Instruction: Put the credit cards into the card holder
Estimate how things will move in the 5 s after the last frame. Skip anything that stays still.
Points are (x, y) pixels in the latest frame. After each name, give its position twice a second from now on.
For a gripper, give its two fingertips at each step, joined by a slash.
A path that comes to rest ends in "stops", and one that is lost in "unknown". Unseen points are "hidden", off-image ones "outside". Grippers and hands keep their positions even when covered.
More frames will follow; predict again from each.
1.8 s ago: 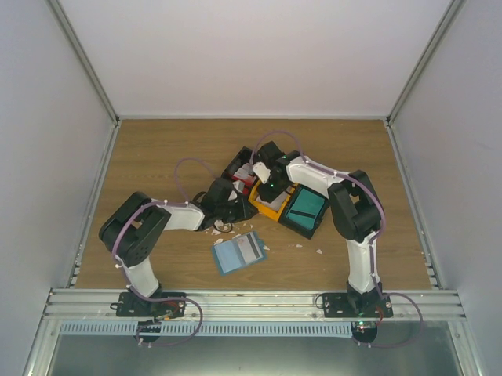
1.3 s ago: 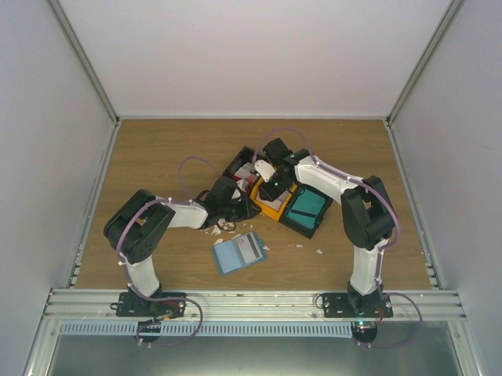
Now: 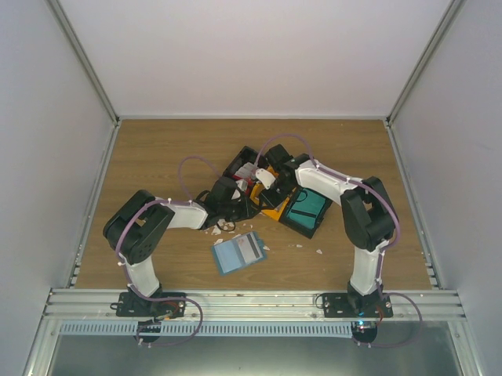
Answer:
white floral-pattern card: (273, 196) (273, 196) (273, 196) (273, 196) (273, 196) (275, 188) (280, 175) (283, 174) (280, 179) (279, 186) (278, 189)
robot's left gripper: (255, 211)/(260, 210) (255, 211)/(260, 210) (254, 211)/(260, 210) (254, 211)/(259, 209) (254, 211)/(259, 209) (253, 210)/(259, 208) (255, 197)/(269, 195) (267, 181)/(283, 181) (280, 182)/(285, 182) (281, 189)/(281, 189) (281, 193)/(281, 193)
robot's right gripper: (260, 208)/(265, 204) (260, 205)/(263, 202) (260, 204)/(267, 198) (259, 205)/(263, 202) (260, 203)/(262, 202) (264, 195)/(265, 195) (282, 169)/(283, 169) (289, 168)/(289, 168) (286, 174)/(286, 174) (286, 172)/(290, 171) (289, 184)/(291, 179)

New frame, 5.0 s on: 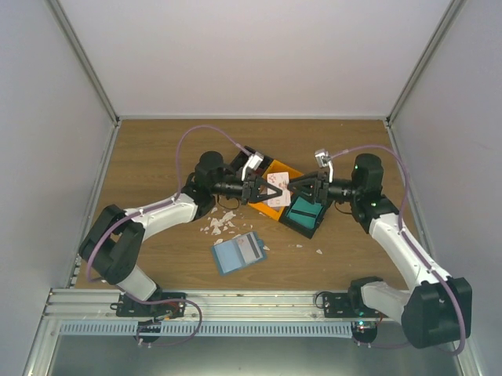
white floral-pattern card: (278, 189) (273, 187) (271, 186) (267, 180) (266, 182) (266, 183) (266, 183) (266, 184) (266, 184) (267, 183) (269, 180)
robot's left gripper: (281, 192)/(281, 193) (275, 187)/(275, 188) (273, 189)/(273, 190) (269, 184)/(269, 184) (269, 186)/(269, 187) (270, 188)/(270, 189) (269, 186)/(269, 187) (269, 188)/(269, 188) (269, 188)/(269, 189) (271, 188)/(271, 189) (271, 183)/(271, 183)
robot's right gripper: (288, 187)/(290, 182) (286, 191)/(287, 188) (282, 196)/(283, 190) (282, 197)/(283, 190) (279, 196)/(280, 192) (278, 196)/(279, 191) (280, 197)/(282, 188) (278, 195)/(279, 190) (277, 194)/(278, 192) (274, 194)/(275, 192) (274, 189)/(274, 188)

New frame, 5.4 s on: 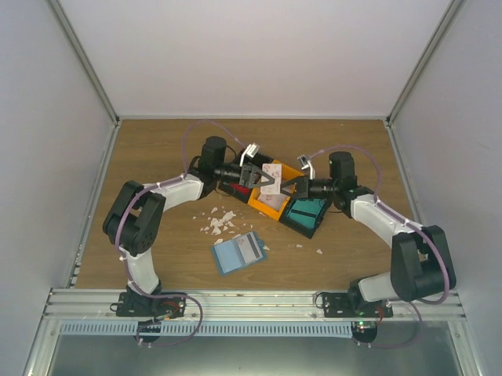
white floral-pattern card: (271, 179) (284, 172) (294, 173) (297, 174) (274, 180) (263, 189) (259, 195) (256, 198) (251, 224) (246, 240) (244, 244)
white floral-pattern card: (271, 179) (269, 184) (271, 190) stops
robot's left gripper: (273, 182)/(273, 182) (270, 187)/(272, 187) (270, 191)/(272, 190) (270, 185)/(279, 186) (255, 183)/(268, 185) (263, 191)/(263, 191) (260, 196)/(261, 196) (258, 199)/(259, 201) (224, 224)/(234, 223) (211, 252)/(220, 249) (215, 257)/(218, 255)
robot's right gripper: (277, 188)/(278, 188) (287, 182)/(288, 182) (297, 183)/(297, 183) (299, 184)/(299, 185) (279, 191)/(279, 191) (267, 203)/(268, 202) (266, 200)/(267, 199) (263, 201)/(263, 201) (260, 221)/(260, 221) (250, 239)/(250, 239) (247, 246)/(247, 246)

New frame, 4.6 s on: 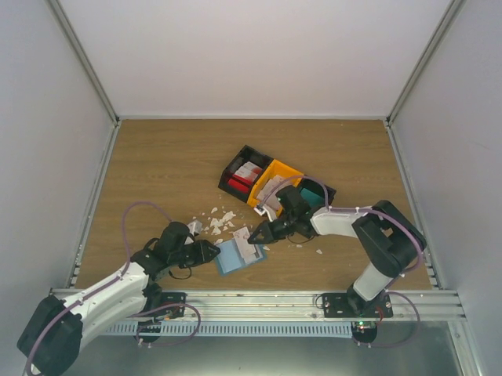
white floral-pattern card: (245, 242) (244, 245) (241, 249) (236, 253) (232, 256) stops
robot's left gripper: (213, 253)/(220, 250) (215, 257)/(219, 256) (217, 259)/(219, 258) (218, 259)/(219, 258) (218, 258)/(219, 258) (220, 259)/(221, 259) (220, 259)/(221, 259) (217, 239)/(226, 237) (218, 221)/(226, 219) (225, 204)/(231, 201) (225, 204)/(230, 201)
robot's right gripper: (249, 242)/(249, 242) (247, 245)/(247, 245) (242, 251)/(242, 251) (242, 253)/(242, 253) (236, 257)/(238, 257) (238, 256)/(243, 255) (236, 252)/(245, 249) (244, 190)/(256, 185) (234, 182)/(244, 175) (238, 180)/(246, 172) (236, 183)/(243, 175)

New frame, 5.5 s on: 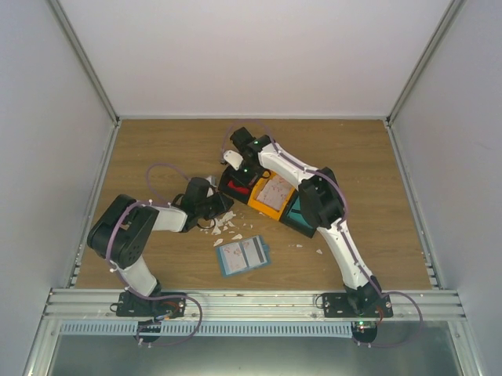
robot's left gripper: (230, 203)/(233, 201) (232, 205)/(235, 204) (233, 205)/(236, 203) (233, 203)/(236, 202) (233, 203)/(236, 202) (232, 198)/(235, 197) (220, 195)/(223, 194) stops
robot's right gripper: (235, 186)/(240, 181) (236, 187)/(239, 184) (235, 187)/(238, 183) (235, 193)/(239, 188) (234, 193)/(238, 188) (234, 194)/(238, 188) (231, 194)/(238, 187) (230, 197)/(236, 190) (231, 195)/(236, 189) (233, 192)/(235, 189) (234, 190)/(235, 189)

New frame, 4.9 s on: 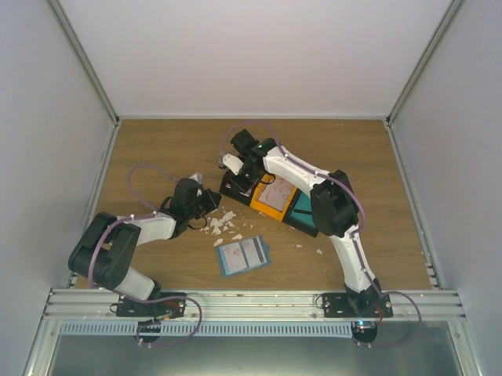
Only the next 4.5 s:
white card with red circles: (242, 186) (244, 179) (252, 165) (248, 196) (245, 211) (239, 225) (233, 248) (235, 252) (238, 255) (242, 256)
robot's left gripper: (217, 197)/(220, 196) (219, 198)/(223, 196) (224, 190)/(234, 188) (234, 202)/(239, 202) (240, 213)/(241, 212) (233, 227)/(233, 226) (229, 250)/(230, 250) (232, 254)/(233, 254) (234, 257)/(234, 257) (237, 259)/(238, 258)
robot's right gripper: (233, 191)/(235, 189) (241, 171)/(241, 171) (254, 162)/(254, 162) (250, 192)/(251, 192) (248, 206)/(248, 206) (254, 213)/(262, 211) (260, 254)/(271, 249) (261, 256)/(270, 254) stops

